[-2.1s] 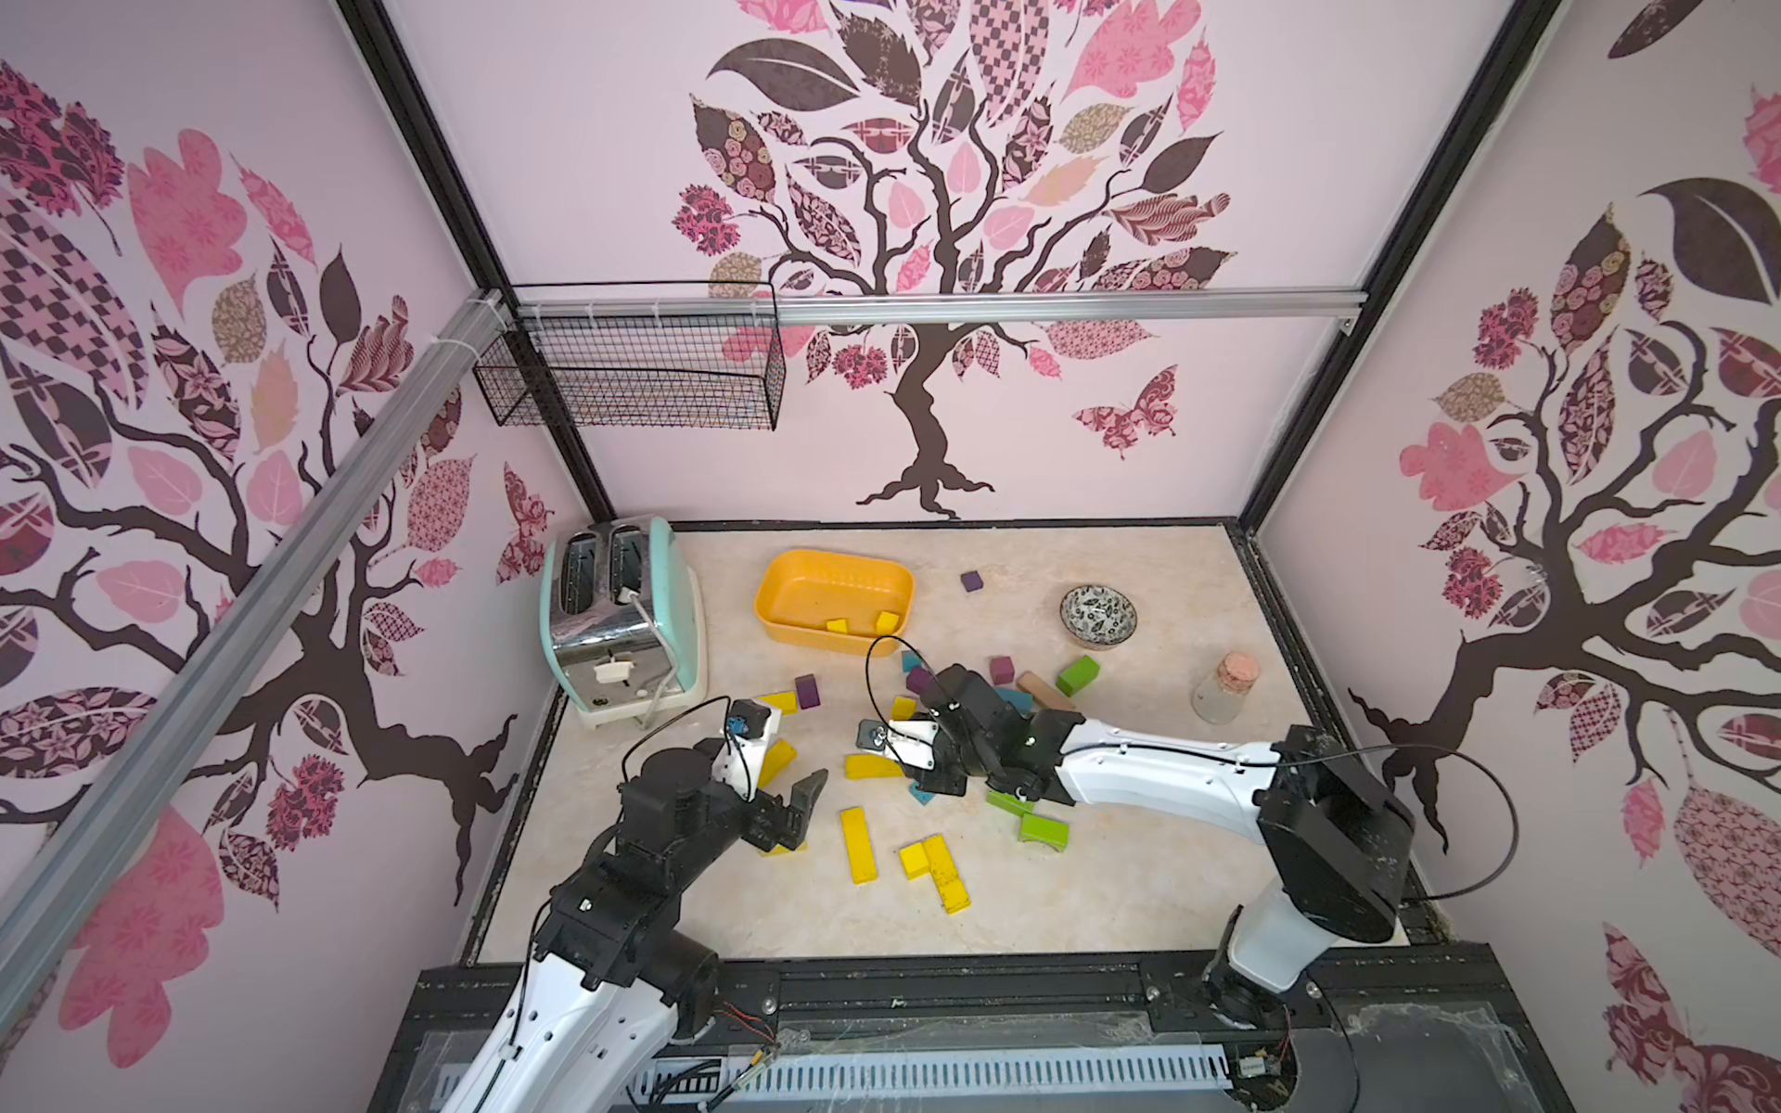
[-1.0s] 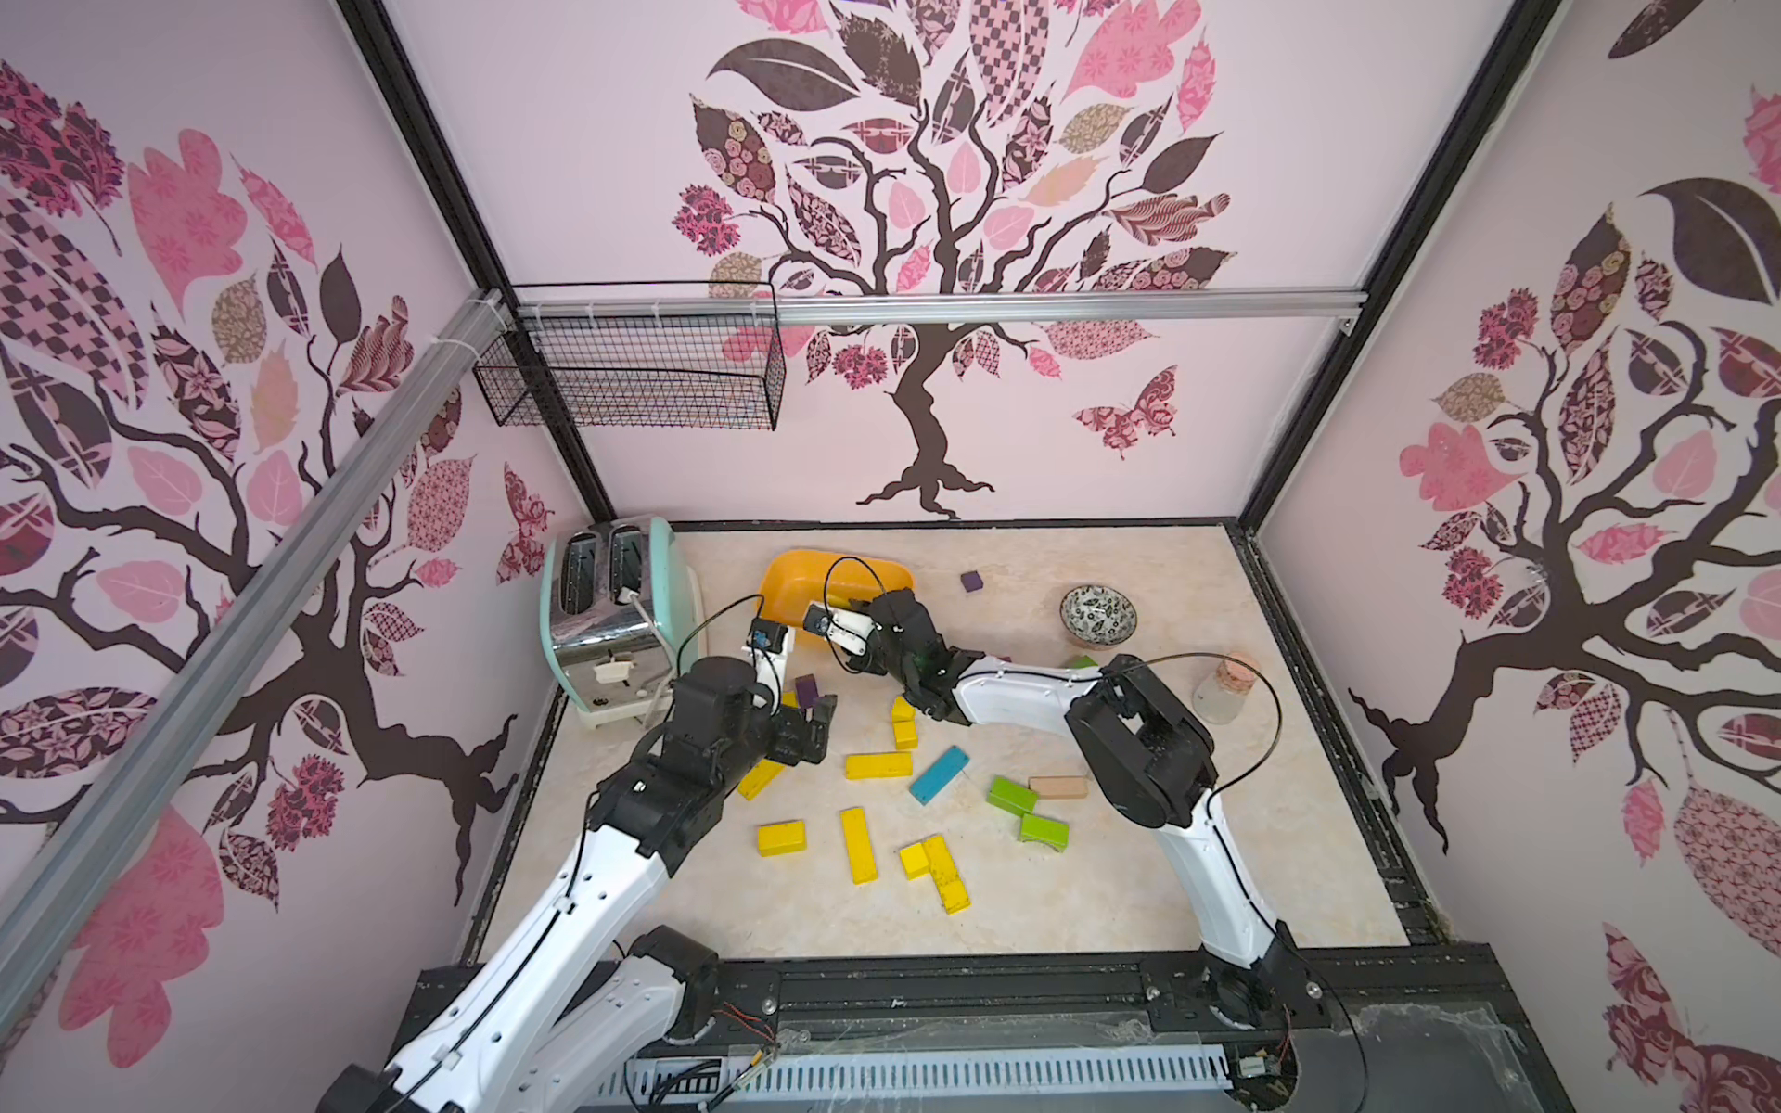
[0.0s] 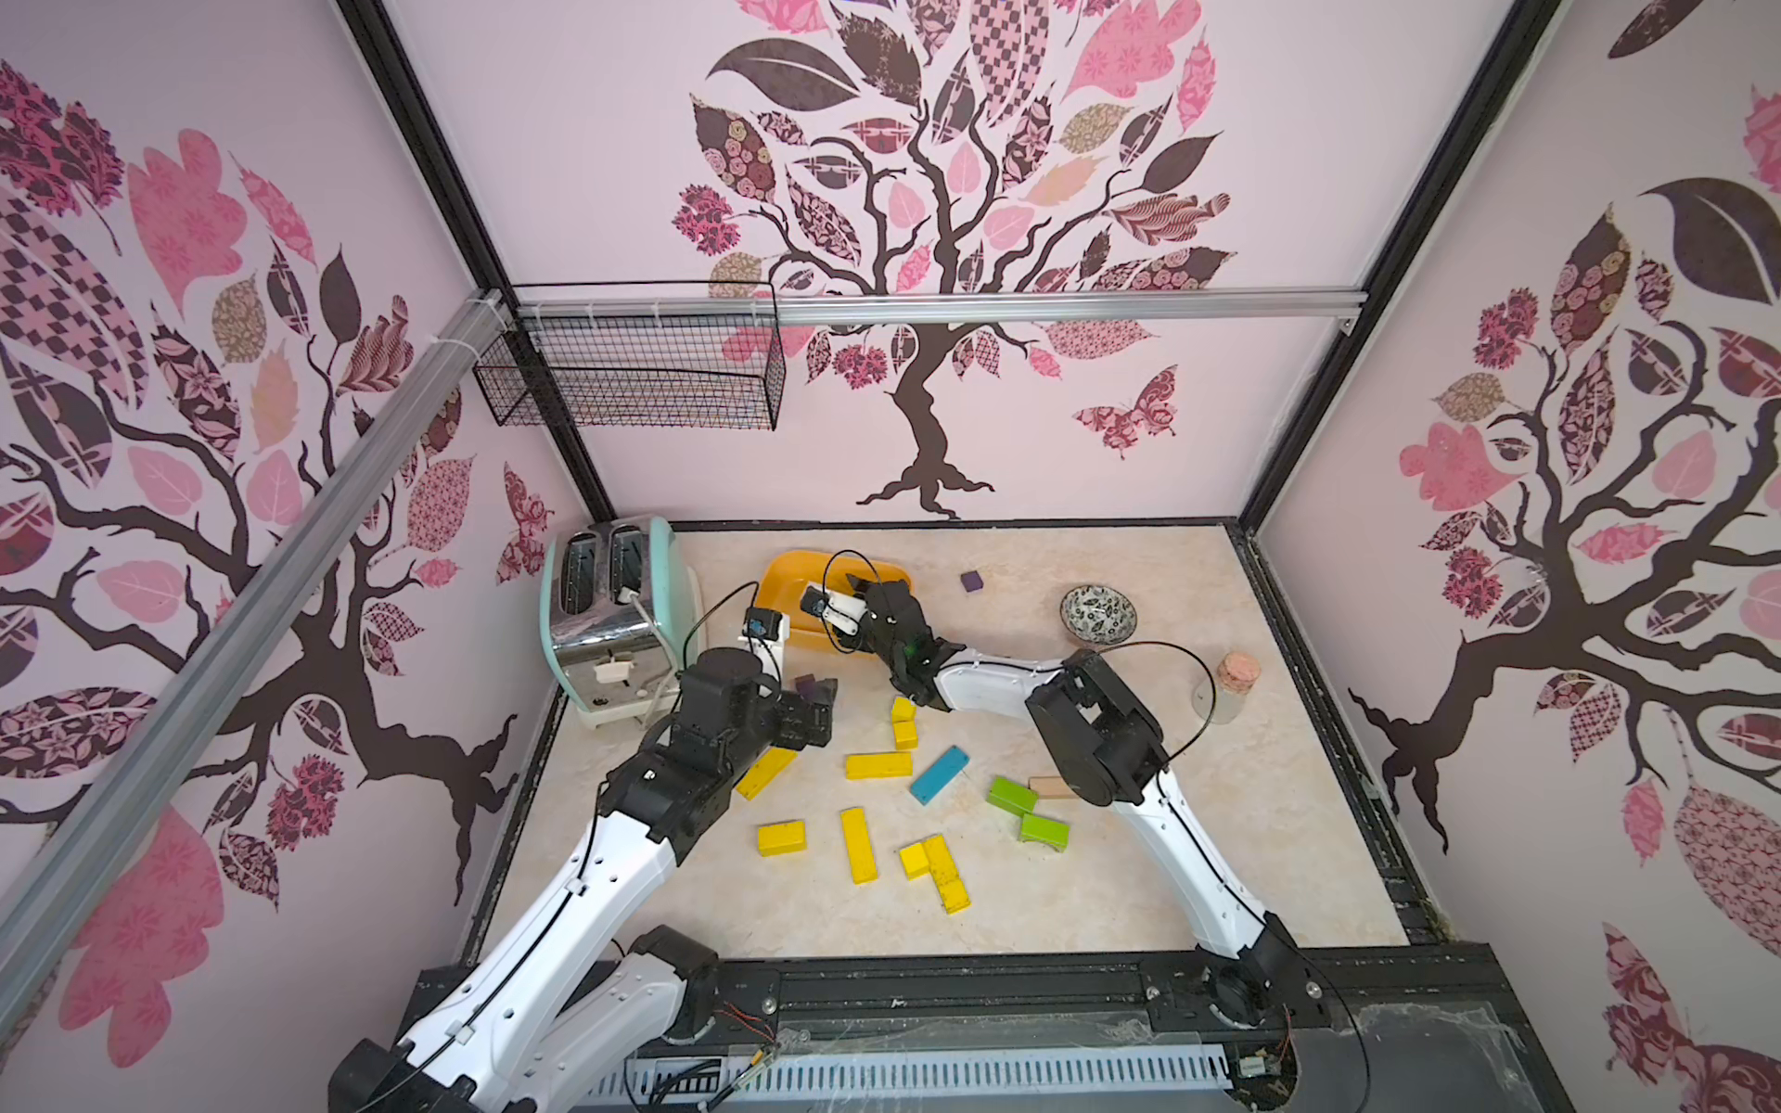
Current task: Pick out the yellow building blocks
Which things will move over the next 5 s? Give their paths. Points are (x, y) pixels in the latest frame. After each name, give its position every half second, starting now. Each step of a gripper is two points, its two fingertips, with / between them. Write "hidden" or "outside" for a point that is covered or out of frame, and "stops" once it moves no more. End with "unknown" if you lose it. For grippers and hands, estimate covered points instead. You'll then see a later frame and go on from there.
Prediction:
robot's left gripper: (764, 673)/(836, 685) (765, 672)/(837, 684) (766, 673)/(836, 686) (790, 732)/(843, 732) (781, 781)/(832, 777) (789, 794)/(837, 792) (793, 797)/(841, 795) (800, 809)/(847, 798) (777, 812)/(826, 789) (777, 815)/(826, 792) (768, 774)/(821, 759)
robot's right gripper: (837, 599)/(850, 574) (837, 590)/(852, 565) (855, 578)/(875, 553) (922, 614)/(946, 591) (959, 719)/(979, 693) (966, 772)/(982, 747) (943, 811)/(953, 781) (945, 814)/(955, 784) (942, 819)/(952, 789) stops

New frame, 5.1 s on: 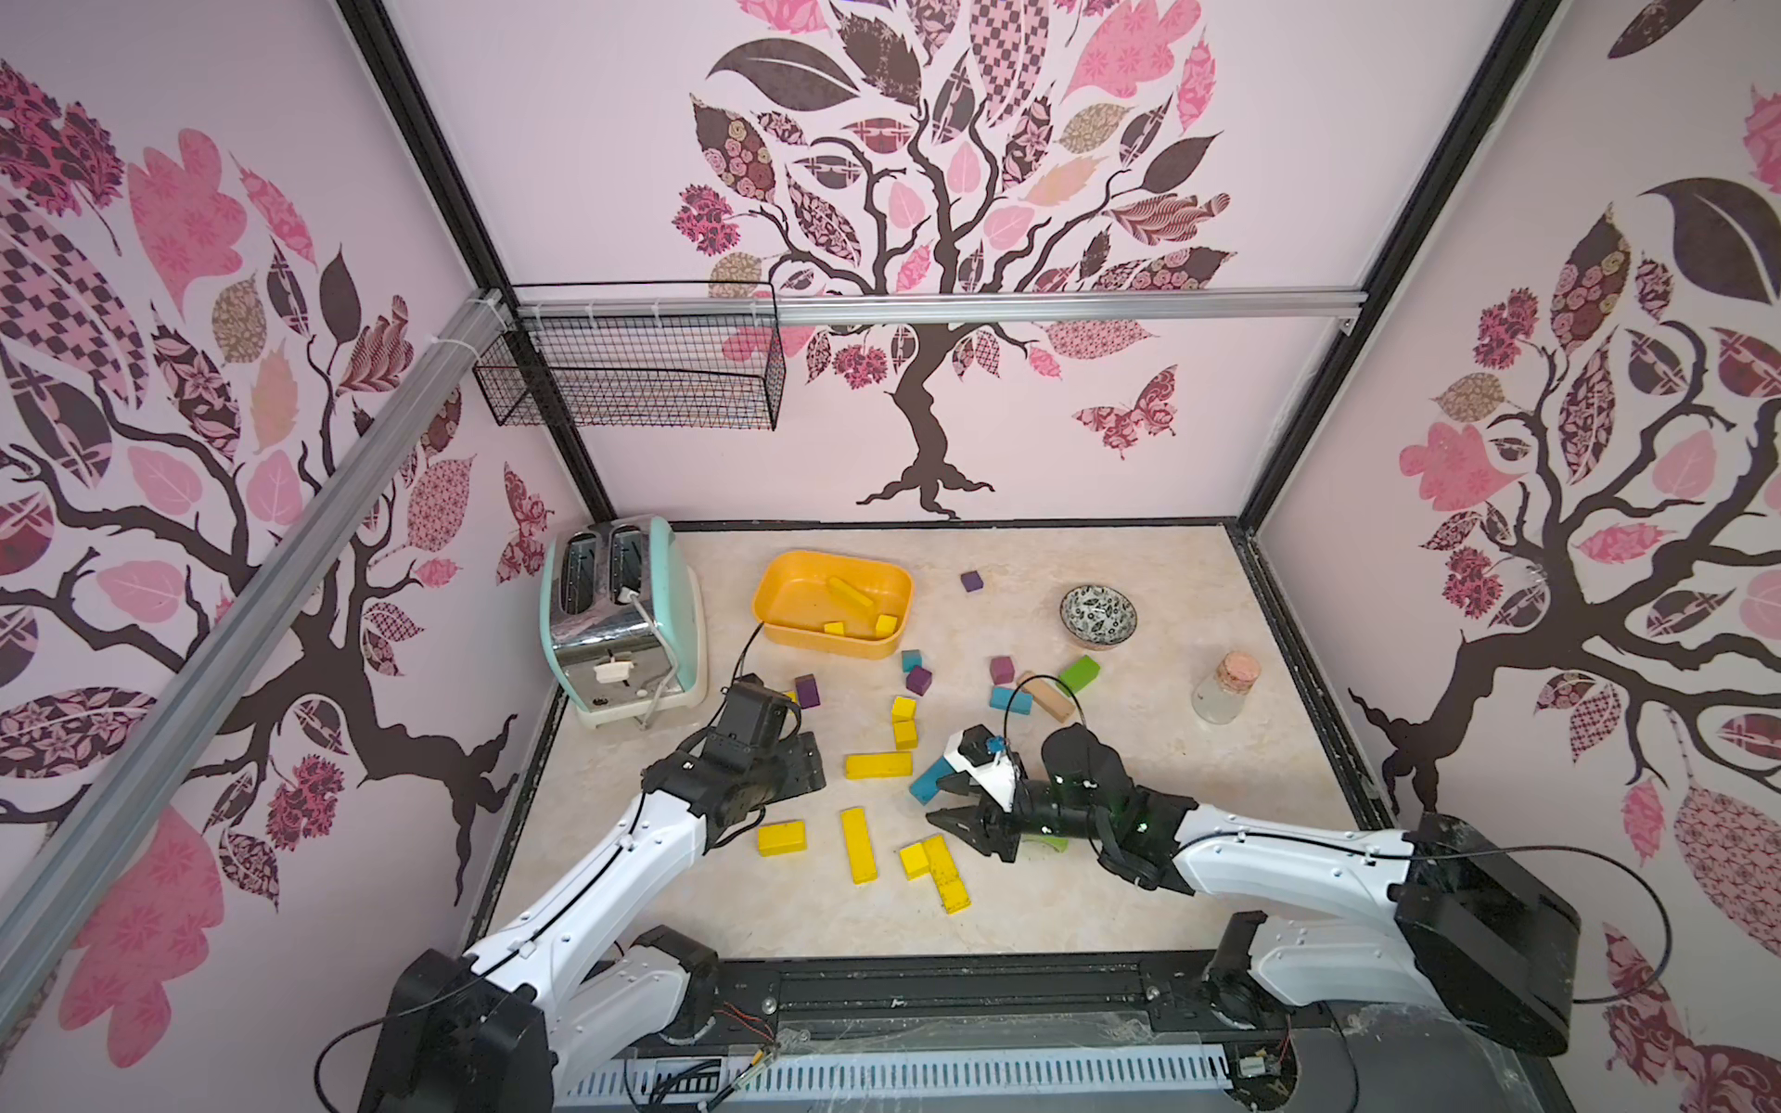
robot's left gripper: (766, 774)/(819, 759) (792, 758)/(839, 750) (873, 711)/(911, 714) (886, 722)/(919, 724) (889, 721)/(916, 723) (889, 720)/(917, 723) (885, 730)/(911, 732) (886, 729)/(907, 731) (886, 719)/(907, 721) (878, 715)/(900, 717) (850, 695)/(871, 695)
robot's right gripper: (927, 819)/(938, 787) (925, 792)/(943, 766) (945, 763)/(970, 742) stops

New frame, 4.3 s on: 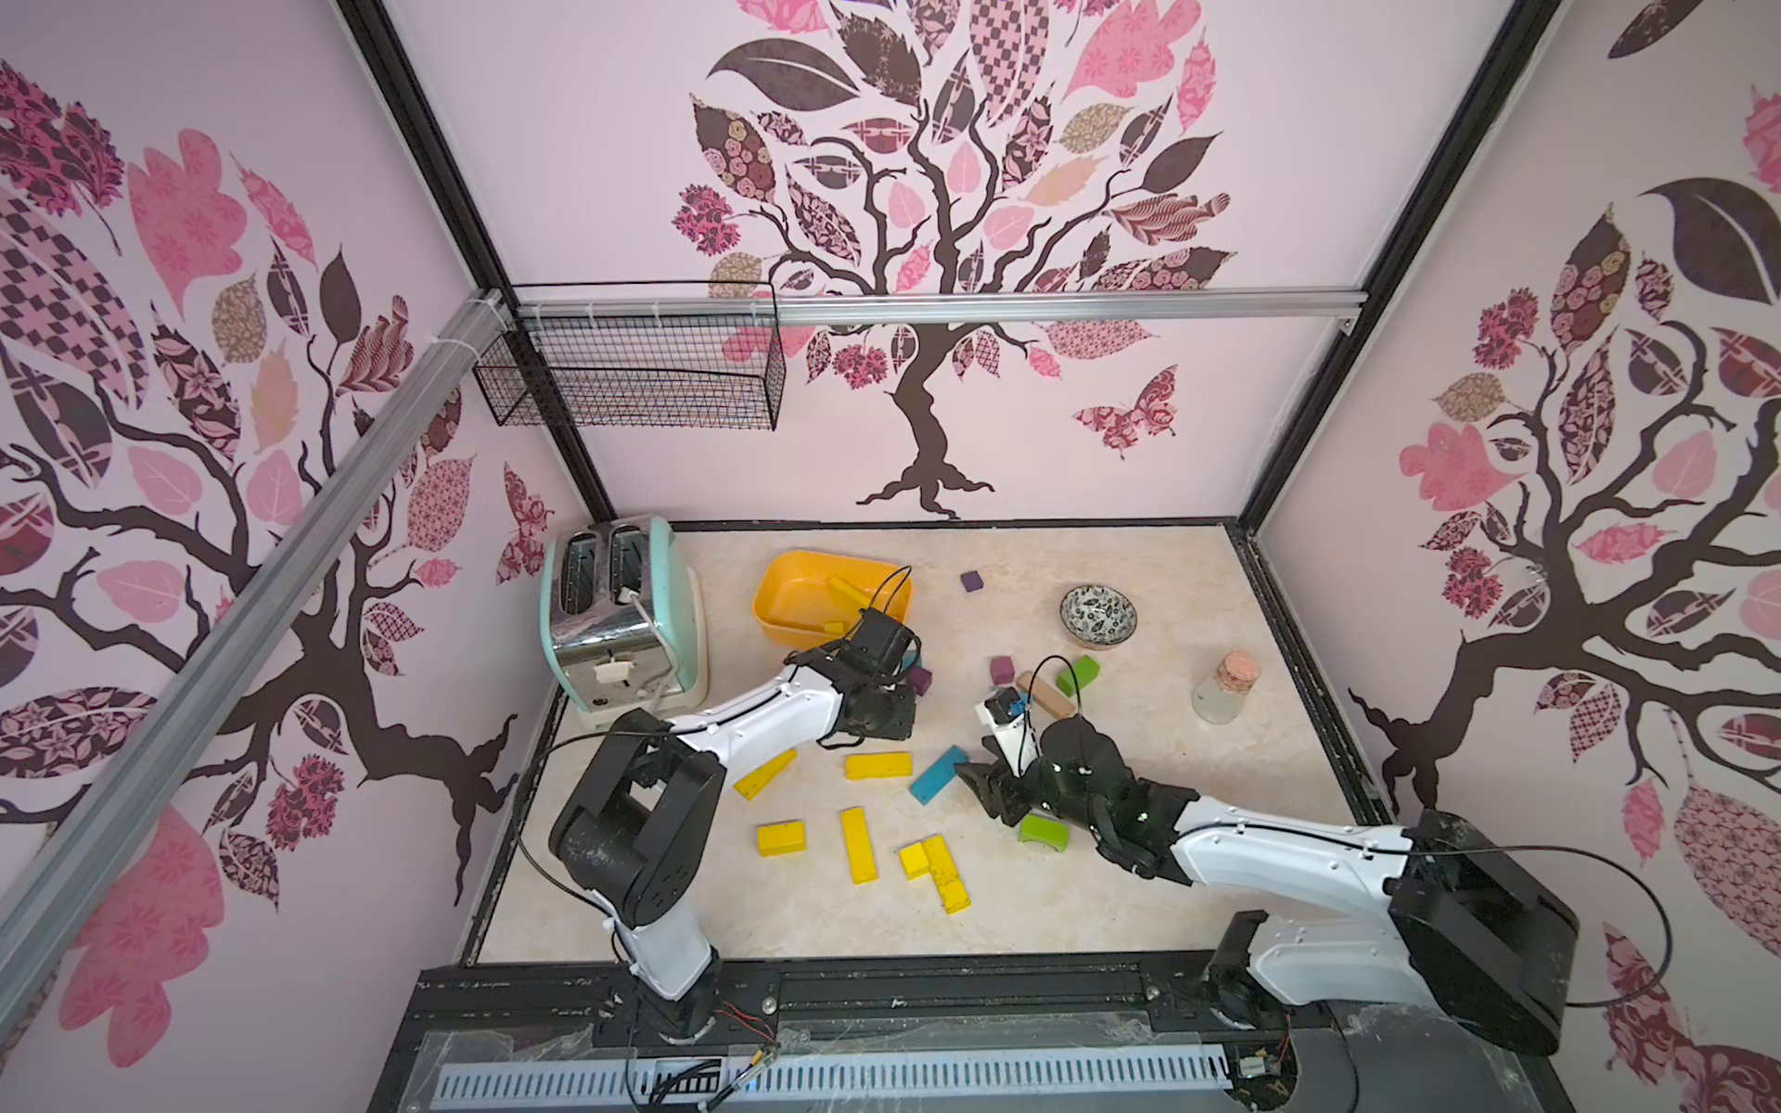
robot's left gripper: (883, 718)/(904, 720) (864, 703)/(886, 703) (839, 672)/(860, 671) (822, 649)/(842, 645) (818, 584)/(838, 582) (795, 590)/(813, 585) (785, 590)/(811, 580) (785, 589)/(810, 579) (776, 586)/(805, 577) (754, 662)/(792, 660) (744, 735)/(787, 736)
robot's right gripper: (956, 767)/(984, 743) (956, 767)/(983, 742) (952, 772)/(979, 748) (932, 758)/(959, 733) (895, 684)/(923, 663) (897, 694)/(924, 676) (891, 706)/(916, 689) (889, 710)/(914, 693) (885, 725)/(909, 706) (881, 731)/(905, 710) (868, 739)/(893, 718)

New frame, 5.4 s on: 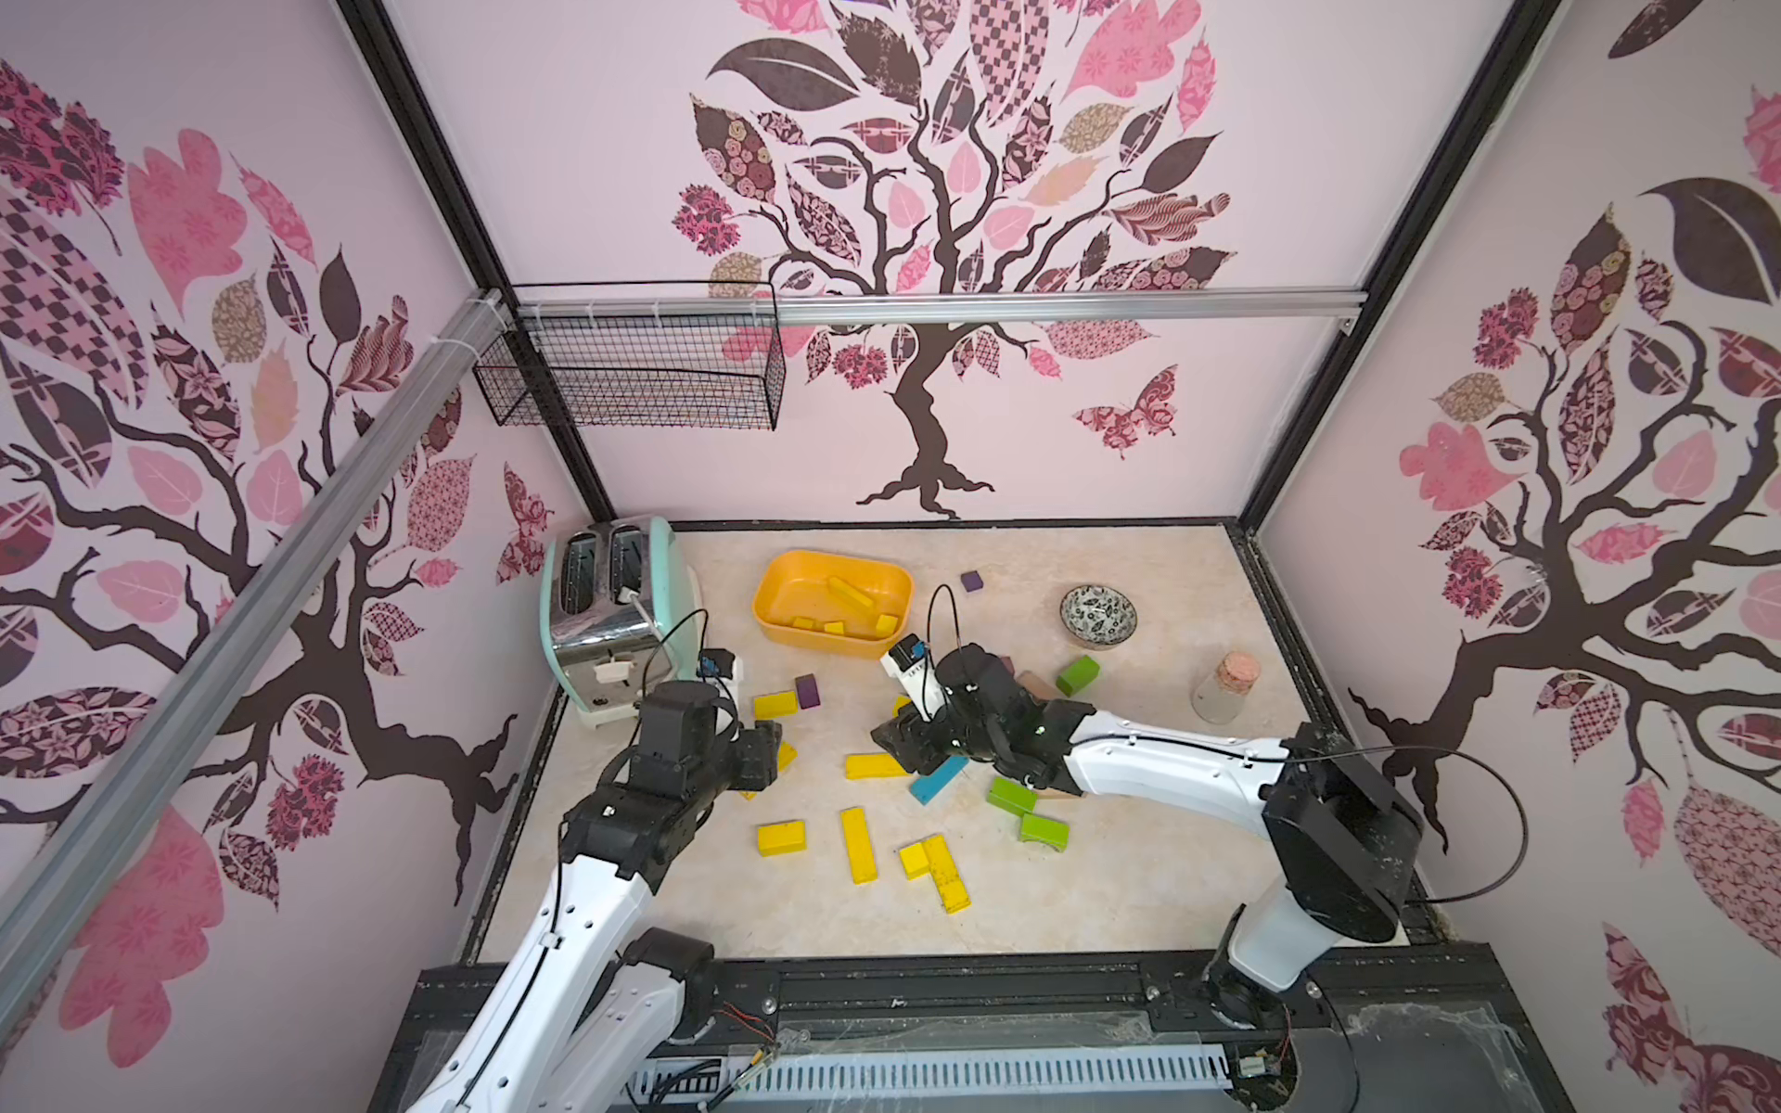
robot's left gripper: (736, 730)/(780, 731) (728, 727)/(775, 728) (731, 728)/(779, 730) (732, 731)/(780, 732) (731, 728)/(779, 730) (729, 728)/(778, 729) (729, 727)/(778, 729) (730, 727)/(779, 729) (731, 728)/(780, 730) (733, 728)/(781, 730) (745, 695)/(794, 695)
robot's right gripper: (872, 737)/(899, 715) (874, 738)/(907, 713) (882, 710)/(914, 689) (890, 716)/(917, 695) (891, 717)/(912, 700) (887, 713)/(907, 697) (889, 721)/(911, 702) (864, 703)/(890, 682) (861, 704)/(878, 689) (859, 695)/(874, 681) (838, 654)/(853, 639)

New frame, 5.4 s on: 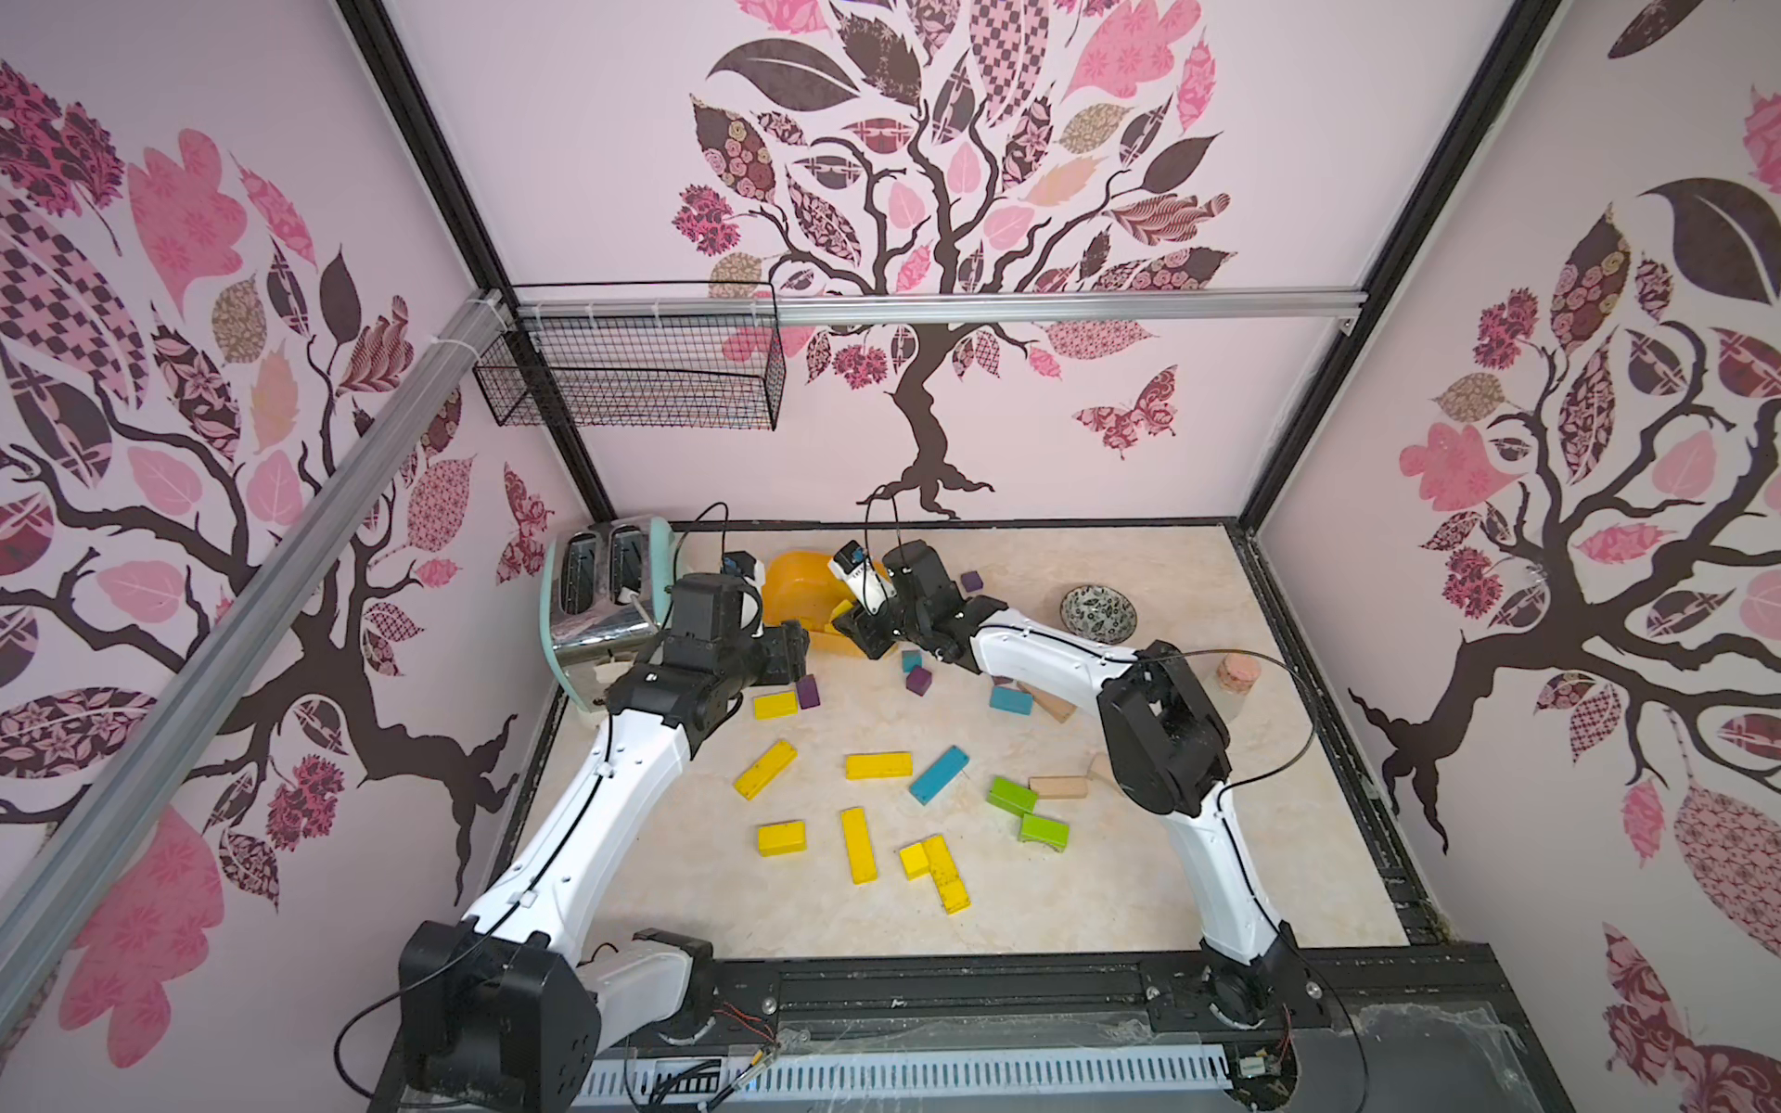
robot's left gripper: (759, 640)/(806, 637) (778, 640)/(813, 626) (768, 646)/(794, 623) (763, 646)/(790, 624) (766, 677)/(803, 663) (736, 740)/(776, 723) (731, 757)/(772, 739) (737, 760)/(778, 743) (755, 761)/(792, 743) (786, 725)/(820, 713) (838, 752)/(877, 752)
robot's right gripper: (836, 621)/(850, 608) (840, 608)/(854, 599) (833, 605)/(852, 594) (831, 607)/(850, 596) (849, 609)/(870, 595) (881, 681)/(902, 665) (905, 719)/(924, 699) (909, 739)/(927, 718) (904, 745)/(918, 726) (900, 760)/(912, 743) (924, 754)/(940, 735)

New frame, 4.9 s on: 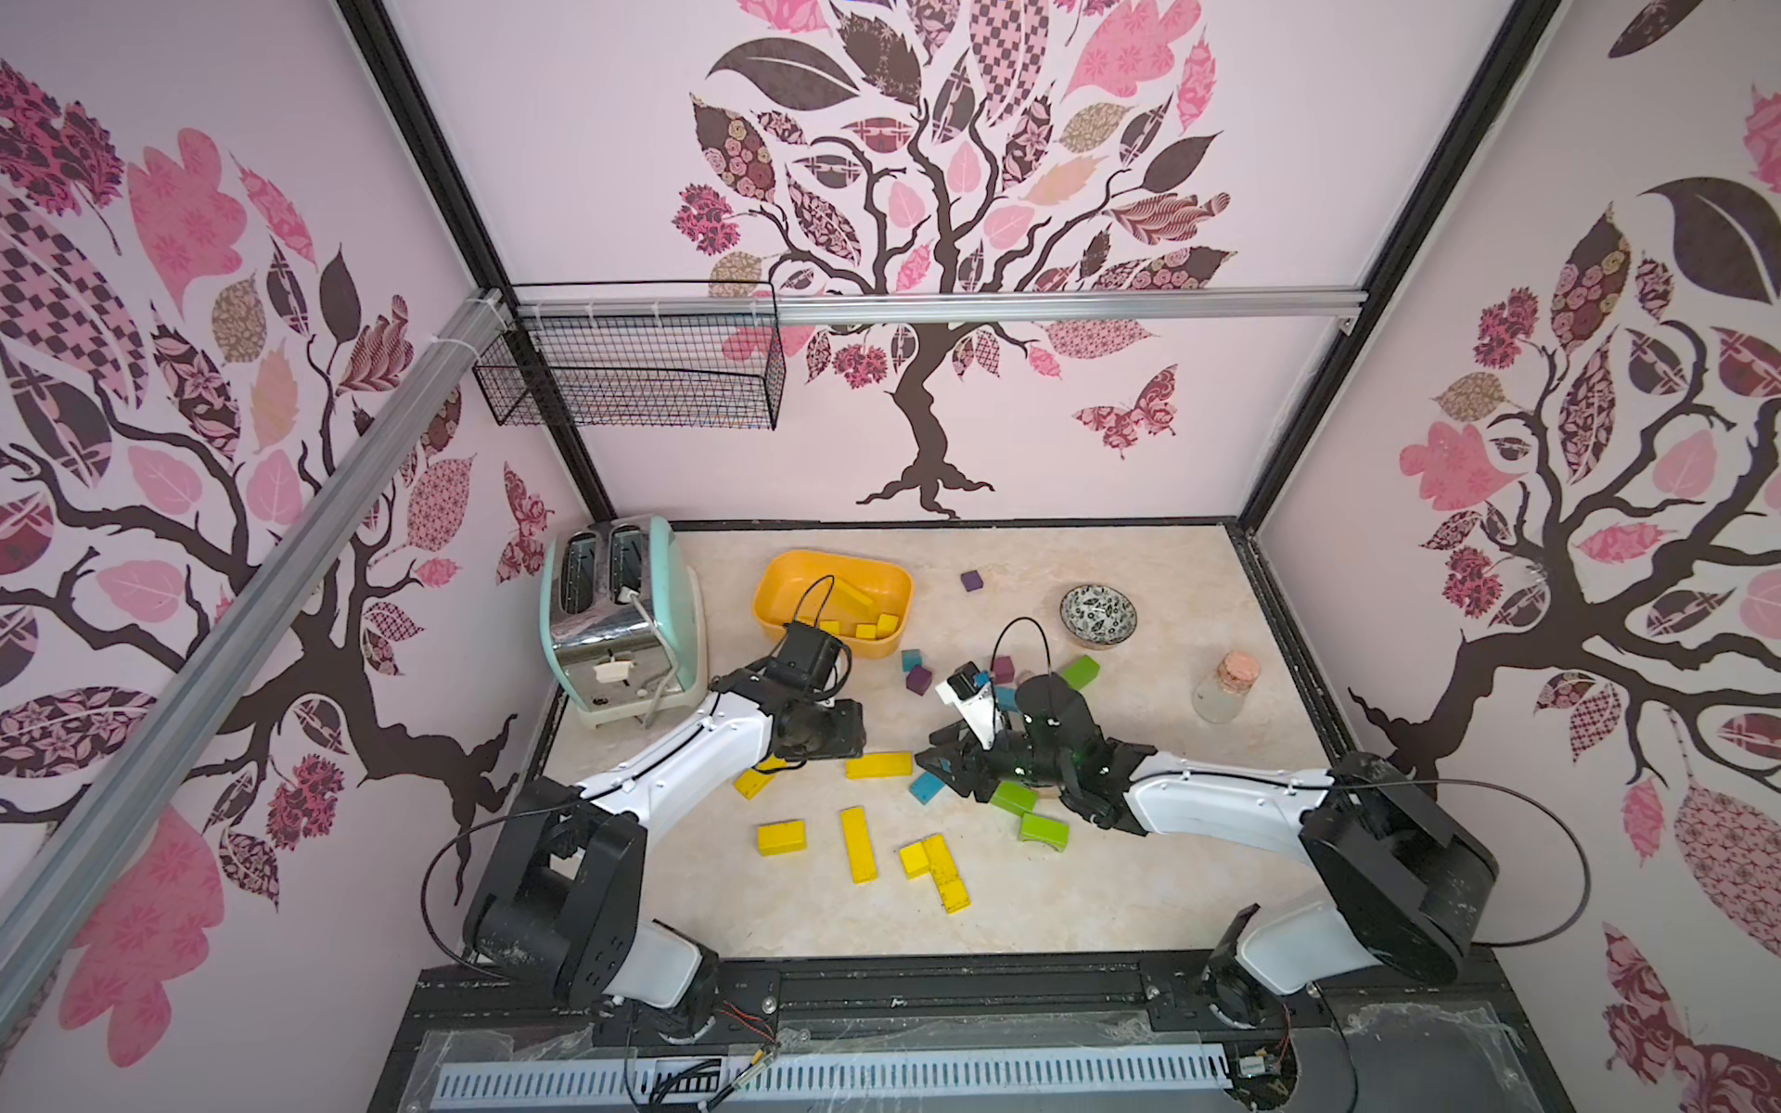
small yellow cube: (913, 857) (913, 857) (913, 857) hidden hidden hidden (916, 874) hidden hidden hidden (904, 921)
robot's left gripper: (825, 742)/(863, 740) (862, 796)/(902, 803) (886, 838)/(927, 852) (888, 845)/(923, 856) (888, 848)/(927, 859) (902, 855)/(938, 867) (906, 857)/(933, 866) (907, 852)/(930, 863) stops
robot's right gripper: (916, 760)/(931, 741) (947, 739)/(965, 720) (989, 796)/(1008, 777) (988, 789)/(1008, 770) (988, 788)/(1008, 770) (987, 787)/(1008, 768) stops

